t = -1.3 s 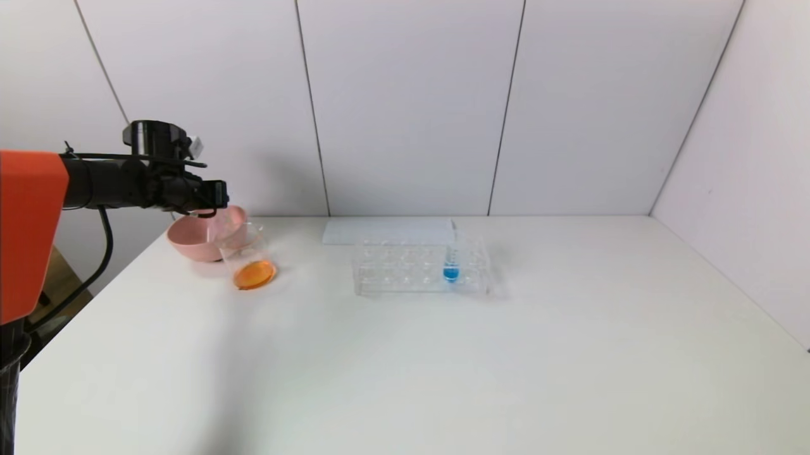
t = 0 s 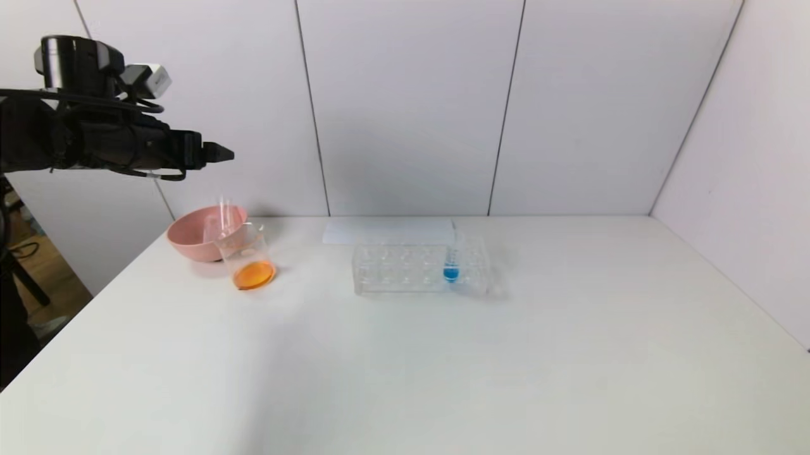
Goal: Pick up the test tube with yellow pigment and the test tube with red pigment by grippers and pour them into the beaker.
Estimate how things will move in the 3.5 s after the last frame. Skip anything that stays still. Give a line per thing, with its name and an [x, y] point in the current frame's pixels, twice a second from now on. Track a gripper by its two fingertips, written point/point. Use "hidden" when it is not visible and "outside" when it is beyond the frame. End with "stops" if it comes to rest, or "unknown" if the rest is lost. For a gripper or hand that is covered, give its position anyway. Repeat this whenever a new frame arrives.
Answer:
robot's left gripper: [169, 148]/[226, 151] [103, 130]/[173, 138] outside outside outside outside outside outside

